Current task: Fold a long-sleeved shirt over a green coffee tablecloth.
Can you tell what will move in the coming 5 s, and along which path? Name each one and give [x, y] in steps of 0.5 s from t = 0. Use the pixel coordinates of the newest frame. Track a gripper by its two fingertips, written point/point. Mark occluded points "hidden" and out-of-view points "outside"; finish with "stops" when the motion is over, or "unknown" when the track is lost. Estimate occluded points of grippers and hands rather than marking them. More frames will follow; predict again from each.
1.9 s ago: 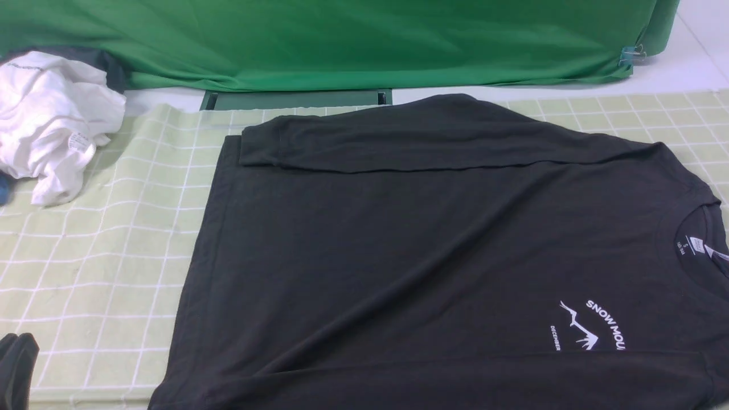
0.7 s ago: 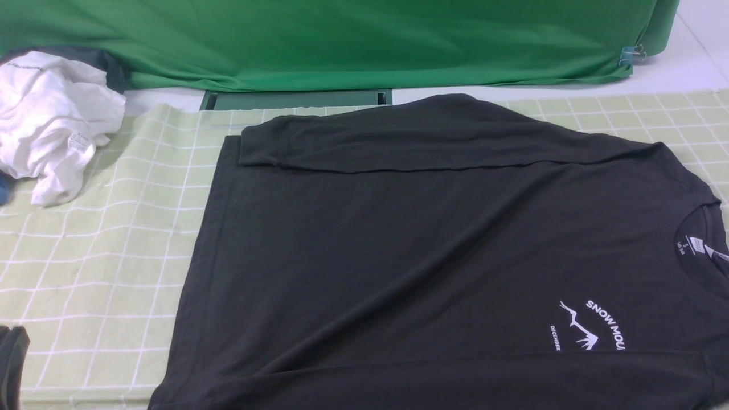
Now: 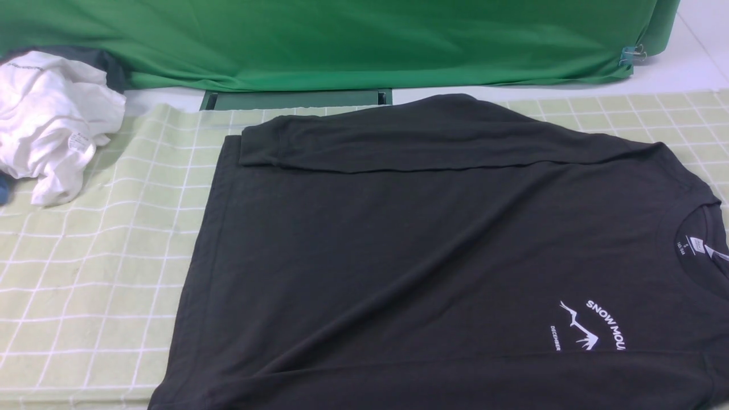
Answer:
robot's left gripper: outside outside [144, 376]/[144, 376] [161, 402]/[181, 404] outside outside outside outside [157, 408]/outside [175, 409]/outside [217, 300]/[218, 300]

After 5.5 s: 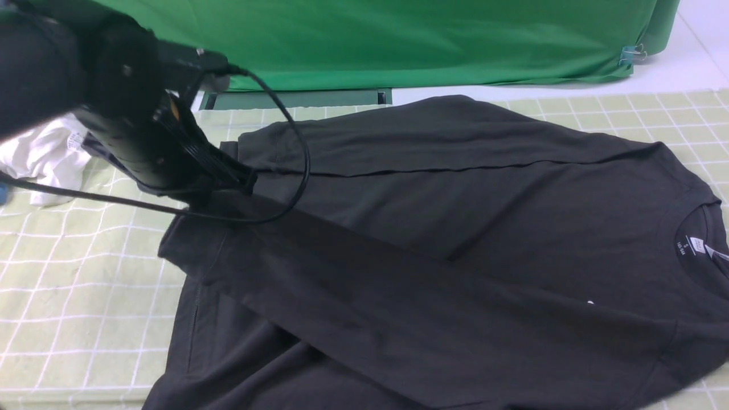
black long-sleeved shirt: [447, 269] [447, 269] [447, 269] [447, 269] [446, 271] [445, 272] [443, 278] [439, 284] stops
robot's left gripper: [200, 197]/[201, 197] [194, 199]/[216, 204] [215, 126]/[252, 125] [241, 152]/[274, 149] [254, 157]/[258, 157] [241, 135]/[244, 135] [213, 154]/[217, 154] [193, 298]/[197, 297] [155, 362]/[201, 360] outside outside

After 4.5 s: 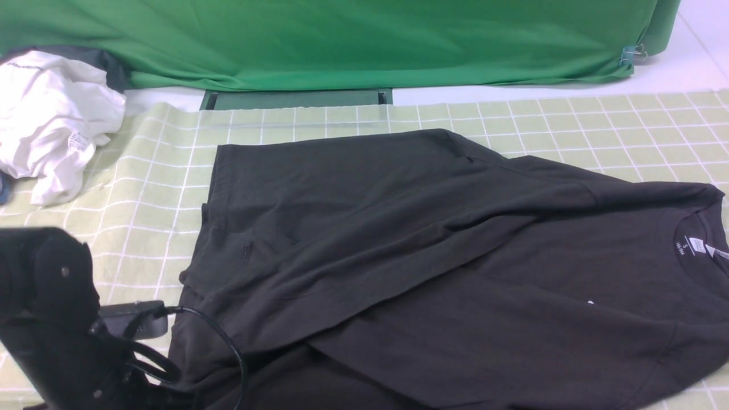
black long-sleeved shirt: [439, 286] [439, 286] [432, 289] [428, 292] [428, 292] [430, 277] [435, 255] [439, 224] [440, 208] stops
robot's left gripper: outside outside outside outside outside outside [140, 265]/[142, 265] [199, 152]/[201, 151] [210, 135]/[212, 135] [174, 121]/[204, 118] [216, 80]/[221, 80]
robot's right gripper: outside outside [656, 367]/[673, 350] outside outside outside [558, 282]/[559, 280] [539, 162]/[541, 161] [494, 128]/[495, 127] [488, 111]/[511, 89] [663, 134]/[685, 127]

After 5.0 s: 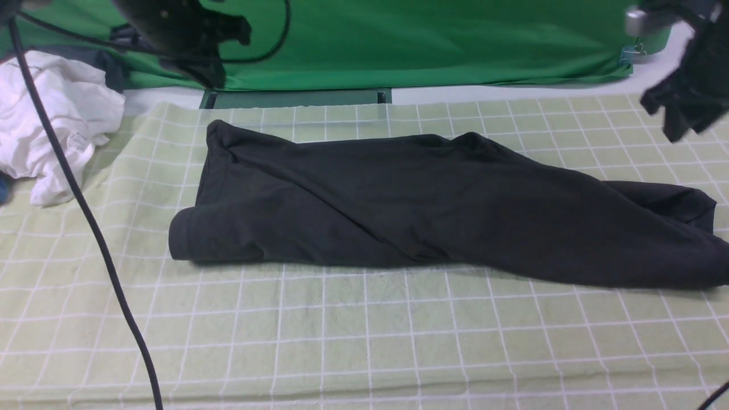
robot's left gripper: [216, 80]/[221, 80] [285, 208]/[285, 208] [280, 221]/[280, 221] [279, 222]/[280, 222] [262, 199]/[263, 199] [229, 108]/[231, 108] [211, 127]/[247, 129] [243, 131]/[246, 131] [203, 103]/[205, 103] [177, 102]/[204, 106] [193, 108]/[195, 108]
robot's right gripper: [663, 134]/[685, 127] [659, 217]/[694, 208] [661, 236]/[668, 234] [688, 172]/[690, 171] [675, 174]/[706, 161] outside outside [727, 102]/outside [726, 102]/outside [713, 117]/outside [713, 171]/outside

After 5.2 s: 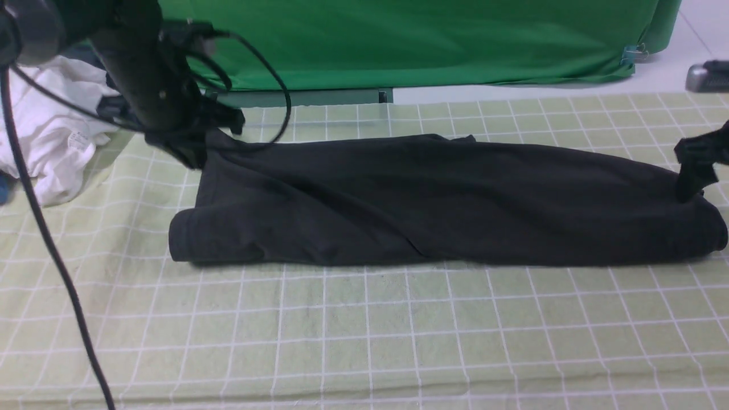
black long-sleeved shirt: [437, 202] [436, 204] [440, 203] [444, 200] [387, 196] [358, 203] [350, 204] stops
robot's left gripper: [201, 163]/[201, 163] [210, 259]/[210, 259] [185, 228]/[185, 228] [119, 185]/[121, 185] [117, 175]/[118, 175] [119, 172]/[120, 173] [122, 162]/[124, 162] [176, 150]/[177, 150] [234, 202]/[268, 197] [249, 214]/[253, 213] [229, 206]/[233, 206]
robot's right gripper: [682, 196]/outside [658, 227]/[706, 230] [685, 224]/[688, 224] [718, 136]/[720, 136] [437, 94]/[439, 94] [277, 162]/[280, 162] [236, 180]/[281, 183] [395, 87]/[409, 81] [464, 92]/[465, 92] stops

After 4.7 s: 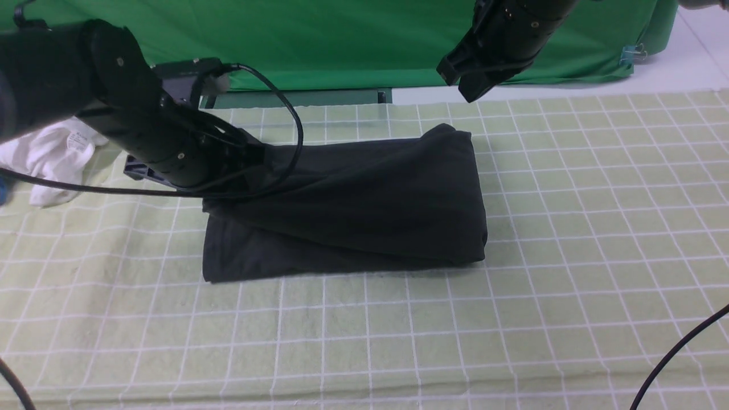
robot's left gripper: [239, 197]/[242, 196] [223, 225]/[235, 226] [181, 167]/[233, 169] [227, 187]/[270, 186] [238, 173]/[241, 173] [215, 182]/[220, 182] [159, 137]/[177, 138] [108, 149]/[109, 149] [45, 264]/[46, 264] outside [6, 292]/[7, 293]
robot's right gripper: [465, 92]/[465, 92] [466, 105]/[466, 104] [465, 106]/[466, 105] [465, 106]/[467, 105] [464, 108]/[467, 106] [463, 108]/[467, 106] [475, 85]/[479, 83] [553, 31]/[553, 31] [656, 59]/[656, 59] outside outside

